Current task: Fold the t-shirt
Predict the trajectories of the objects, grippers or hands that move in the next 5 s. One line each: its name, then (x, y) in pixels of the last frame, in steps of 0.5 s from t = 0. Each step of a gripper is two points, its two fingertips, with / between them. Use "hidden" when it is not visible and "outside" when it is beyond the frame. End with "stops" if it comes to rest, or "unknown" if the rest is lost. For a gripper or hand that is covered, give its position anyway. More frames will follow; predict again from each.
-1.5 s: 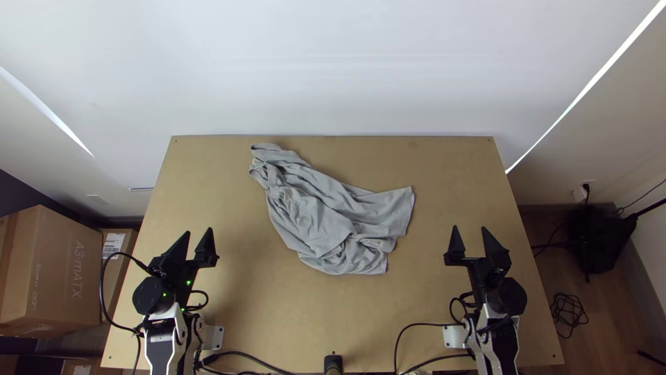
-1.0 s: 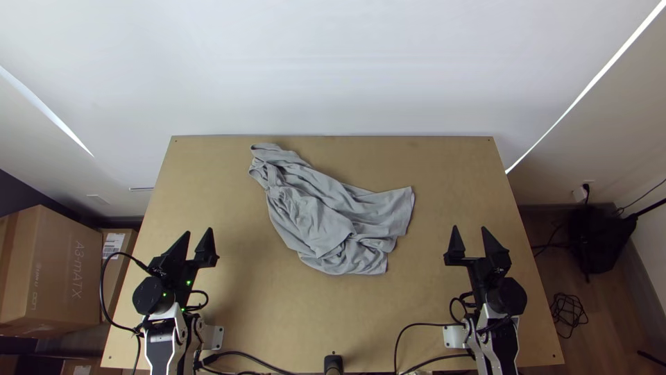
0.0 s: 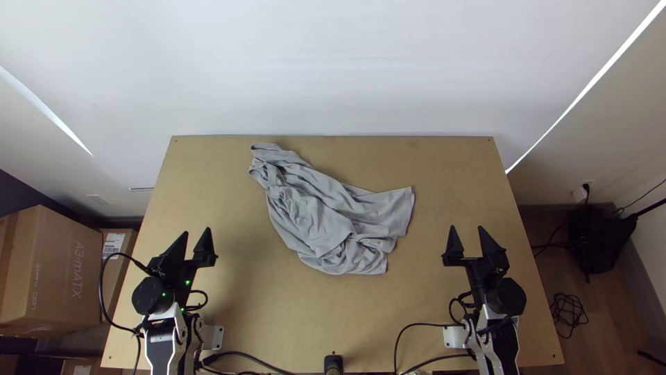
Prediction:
robot's left gripper: (190, 232)/(214, 229) (188, 232)/(215, 230) (164, 211)/(195, 208) (125, 200)/(160, 194) (128, 215)/(163, 206) (133, 219)/(167, 210) (134, 221)/(167, 211) (134, 221)/(167, 211) (134, 221)/(167, 211) (155, 220)/(187, 216) (227, 217)/(254, 225)
robot's right gripper: (450, 225)/(480, 225) (449, 198)/(484, 192) (388, 167)/(425, 139) (311, 188)/(337, 160) (288, 206)/(311, 184) (276, 210)/(301, 199) (273, 211)/(299, 204) (280, 212)/(305, 206) (282, 216)/(307, 211) (285, 199)/(311, 195) (318, 143)/(345, 146)

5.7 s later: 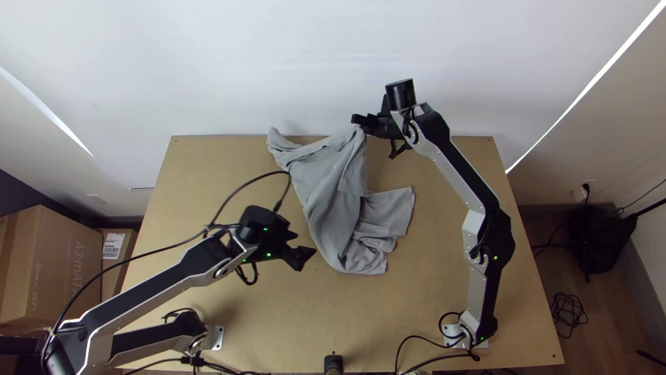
grey t-shirt: (344, 198) (348, 197) (352, 196) (354, 195) (352, 194) (351, 194) (351, 194) (350, 192) (348, 188) (347, 183) (361, 184)
robot's left gripper: (297, 237)/(318, 255) (335, 246)/(355, 265) (335, 237)/(357, 254) (289, 204)/(313, 216) (270, 201)/(294, 211) (271, 223)/(294, 233) (276, 244)/(299, 256) (281, 247)/(304, 259) (285, 248)/(306, 262) (243, 197)/(270, 199) (180, 116)/(214, 116)
robot's right gripper: (348, 120)/(374, 127) (355, 118)/(380, 126) (367, 113)/(393, 122) (390, 127)/(414, 138) (396, 137)/(420, 148) (400, 136)/(424, 147) (400, 135)/(424, 148) (400, 135)/(424, 148) (401, 135)/(424, 148) (423, 132)/(447, 145) (482, 61)/(515, 74)

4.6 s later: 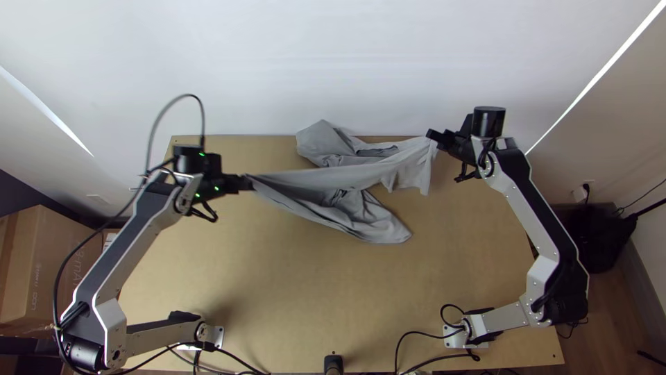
grey t-shirt: (347, 182) (364, 185) (382, 187) (337, 259) (327, 280) (329, 279) (326, 251) (331, 221) (332, 218) stops
robot's left gripper: (231, 182)/(258, 183) (167, 102)/(203, 102) (47, 92)/(98, 90) (15, 192)/(69, 198) (169, 208)/(202, 208) (202, 194)/(228, 190) (211, 168)/(234, 163) (218, 153)/(241, 148) (215, 144)/(238, 139) (186, 128)/(214, 120) (172, 143)/(202, 136)
robot's right gripper: (425, 129)/(451, 140) (498, 51)/(533, 64) (643, 118)/outside (606, 192)/(635, 176) (422, 194)/(446, 192) (380, 184)/(401, 189) (381, 149)/(401, 155) (388, 124)/(409, 129) (406, 115)/(428, 123) (450, 133)/(473, 146) (443, 206)/(464, 216)

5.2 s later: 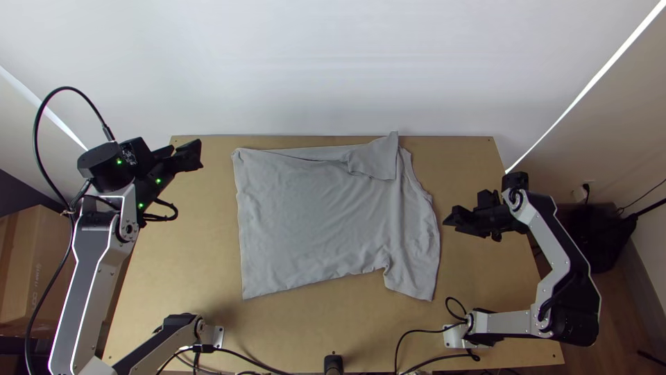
grey t-shirt: (333, 216) (333, 216) (333, 216) (333, 216) (333, 216) (333, 216) (333, 216) (338, 211) (345, 196) (349, 173) (357, 158)
robot's left gripper: (176, 147)/(206, 141) (177, 156)/(207, 150) (179, 163)/(209, 158) (202, 225)/(230, 234) (212, 278)/(232, 299) (228, 279)/(244, 302) (236, 285)/(251, 309) (243, 277)/(259, 299) (234, 217)/(260, 229) (195, 156)/(229, 163) (133, 94)/(181, 99)
robot's right gripper: (438, 220)/(459, 230) (433, 226)/(453, 235) (419, 231)/(439, 238) (422, 228)/(442, 234) (422, 228)/(442, 234) (422, 228)/(443, 234) (422, 228)/(443, 235) (428, 226)/(449, 234) (450, 204)/(473, 210) (467, 166)/(494, 170) (529, 94)/(561, 99)

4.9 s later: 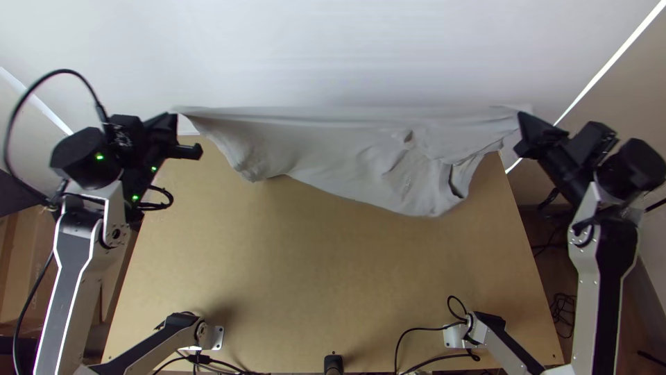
grey t-shirt: (358, 152) (352, 182) (332, 247) (330, 262) (330, 251) (329, 236) (329, 228) (330, 231) stops
robot's left gripper: (152, 106)/(196, 111) (27, 99)/(85, 95) (16, 161)/(61, 159) (178, 198)/(211, 198) (205, 184)/(232, 181) (214, 162)/(238, 158) (219, 155)/(242, 150) (223, 170)/(246, 164) (223, 182)/(246, 176) (223, 199)/(246, 193) (209, 198)/(232, 190)
robot's right gripper: (509, 105)/(540, 110) (611, 154)/(650, 137) (617, 178)/(637, 158) (456, 189)/(476, 192) (427, 178)/(446, 185) (412, 153)/(430, 162) (406, 141)/(424, 152) (408, 150)/(426, 163) (411, 164)/(431, 178) (406, 187)/(426, 199) (417, 191)/(437, 205)

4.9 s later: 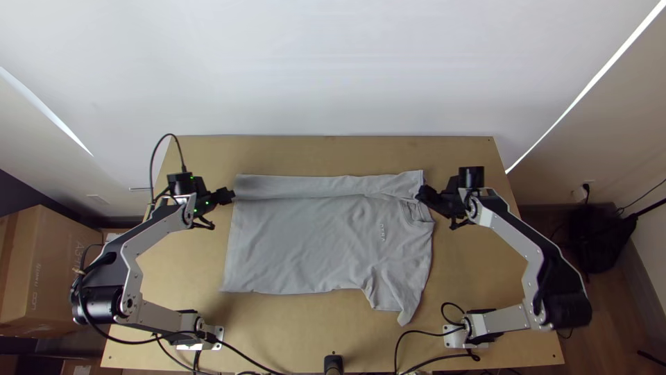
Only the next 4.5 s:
grey t-shirt: (330, 235) (330, 235) (330, 235) (330, 235) (330, 235) (330, 235) (330, 235) (331, 235) (332, 231) (332, 222)
robot's left gripper: (213, 200)/(236, 193) (191, 197)/(214, 188) (186, 199)/(210, 190) (186, 202)/(210, 193) (196, 236)/(222, 238) (195, 274)/(216, 291) (214, 281)/(231, 303) (224, 280)/(240, 301) (207, 272)/(226, 290) (219, 251)/(219, 251)
robot's right gripper: (412, 192)/(431, 205) (428, 223)/(447, 240) (420, 268)/(442, 284) (409, 276)/(432, 289) (404, 284)/(427, 293) (403, 281)/(427, 289) (401, 273)/(425, 280) (402, 270)/(426, 278) (421, 253)/(444, 264) (423, 240)/(446, 250)

